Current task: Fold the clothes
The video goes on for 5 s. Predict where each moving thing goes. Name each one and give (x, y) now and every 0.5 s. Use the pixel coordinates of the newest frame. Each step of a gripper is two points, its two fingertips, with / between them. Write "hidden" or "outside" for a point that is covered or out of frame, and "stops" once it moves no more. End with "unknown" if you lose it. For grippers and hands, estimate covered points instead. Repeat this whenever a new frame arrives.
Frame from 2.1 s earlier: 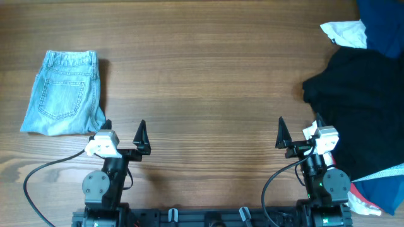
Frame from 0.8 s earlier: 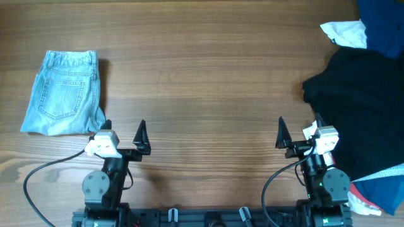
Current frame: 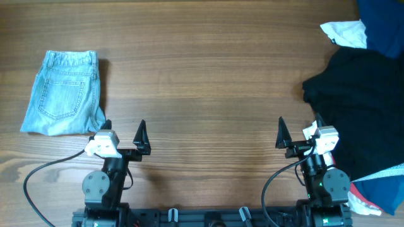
black shorts: (362, 107) (362, 107) (362, 107) (362, 107) (362, 107) (360, 102) (331, 87) (258, 89) (258, 89) (251, 90) (222, 95)
robot's left gripper: (111, 121)/(143, 121) (111, 121)/(143, 121) (115, 124)/(146, 124) (117, 117)/(147, 112) (125, 118)/(153, 113) (125, 117)/(153, 111) (126, 117)/(154, 112) (129, 116)/(157, 111) (166, 138)/(191, 131) (206, 150)/(210, 148) (108, 111)/(117, 97)
robot's right gripper: (282, 118)/(316, 114) (282, 117)/(315, 114) (293, 113)/(328, 114) (288, 81)/(323, 83) (297, 82)/(327, 85) (322, 81)/(322, 81) (267, 51)/(267, 50) (220, 57)/(250, 50) (297, 72)/(334, 77) (296, 75)/(334, 80) (296, 78)/(334, 84)

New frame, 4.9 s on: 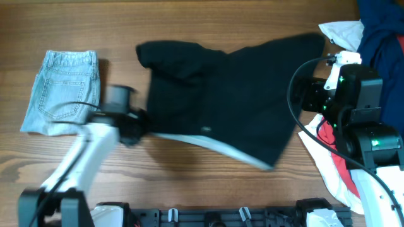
black shorts: (232, 94) (194, 98) (194, 98) (194, 98) (194, 98) (186, 100) (182, 102) (181, 102) (216, 81) (223, 83) (227, 52)
robot's left gripper: (151, 132)/(151, 132) (134, 141)/(154, 118) (196, 180)/(222, 165) (203, 186)/(221, 172) (209, 179)/(214, 175) (169, 163)/(169, 163) (142, 160)/(142, 159) (142, 160)/(142, 160) (137, 117)/(137, 117) (100, 93)/(100, 93) outside
robot's right gripper: (296, 78)/(334, 83) (290, 82)/(326, 88) (288, 83)/(323, 92) (288, 84)/(323, 92) (288, 84)/(323, 92) (288, 90)/(323, 98) (261, 129)/(285, 141) (264, 124)/(275, 135) (300, 81)/(300, 81) (374, 69)/(375, 69) (320, 8)/(320, 8)

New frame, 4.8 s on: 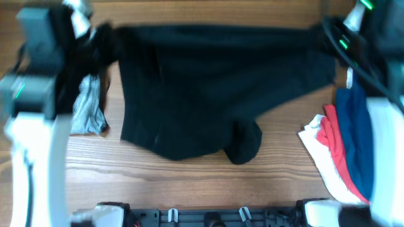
black shorts: (208, 81) (256, 9) (226, 59) (216, 78) (218, 81) (219, 77) (215, 76) (215, 76) (214, 75) (214, 83) (215, 93)
robot's left gripper: (124, 35)/(124, 35) outside (146, 84)/(147, 84) (146, 149)/(146, 149) (140, 145)/(141, 145) (137, 101)/(137, 101) (120, 79)/(129, 62) (136, 113)/(154, 91) (138, 116)/(159, 96) (139, 125)/(161, 106) (120, 137)/(143, 117)
robot's right gripper: (328, 26)/(328, 26) outside (310, 78)/(310, 78) (302, 117)/(302, 117) (314, 99)/(315, 99) (282, 42)/(285, 42) (261, 15)/(288, 14) (279, 57)/(306, 62) (267, 67)/(291, 71) (273, 84)/(274, 84) (282, 110)/(282, 110)

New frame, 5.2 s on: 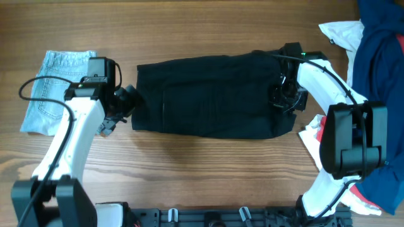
robot's left gripper: (116, 125)/(139, 104) (140, 101)/(153, 93) (145, 105)/(159, 97) stops
robot's right gripper: (281, 111)/(283, 112) (278, 74)/(298, 78) (278, 71)/(298, 72) (276, 69)/(294, 70) (278, 71)/(286, 72) (289, 67)/(289, 67) (312, 41)/(312, 41) (287, 71)/(298, 74) (276, 69)/(286, 71) (277, 73)/(287, 75) (280, 64)/(290, 67)

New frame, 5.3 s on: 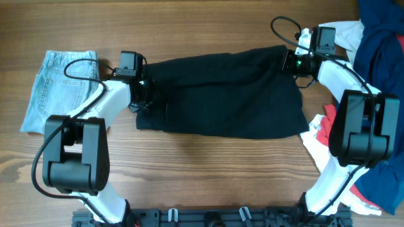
robot's left gripper: (147, 104)/(160, 96) (147, 104)/(160, 96) (147, 104)/(160, 96) (147, 104)/(158, 96) (145, 104)/(158, 93) (132, 95)/(154, 77) (137, 104)/(159, 87) (149, 99)/(172, 83) (148, 80)/(168, 68) (146, 75)/(159, 68) (153, 76)/(154, 75)
robot's right gripper: (276, 61)/(286, 64) (279, 65)/(280, 65) (295, 43)/(295, 43) (292, 38)/(292, 38) (289, 60)/(314, 69) (286, 81)/(311, 91) (284, 58)/(304, 64) (280, 63)/(282, 64) (277, 63)/(278, 63) stops

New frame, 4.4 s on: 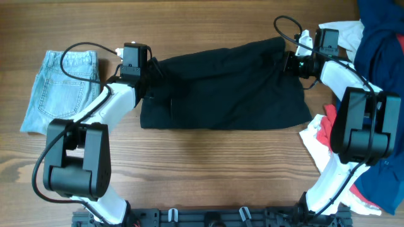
black shorts: (227, 88) (227, 88) (227, 87) (224, 87) (221, 86) (219, 91) (218, 103) (220, 112) (224, 113) stops
robot's left gripper: (145, 76)/(160, 68) (148, 78)/(159, 72) (145, 75)/(146, 75) (137, 76)/(137, 76) (125, 83)/(134, 74) (150, 107)/(164, 98) (154, 122)/(169, 114) (151, 131)/(162, 126) (150, 119)/(165, 112) stops
robot's right gripper: (277, 63)/(277, 63) (277, 63)/(277, 63) (284, 55)/(284, 55) (281, 32)/(289, 34) (281, 61)/(299, 66) (279, 83)/(298, 87) (282, 109)/(282, 109) (291, 132)/(291, 133) (290, 79)/(304, 83) (277, 74)/(290, 77) (279, 79)/(279, 79)

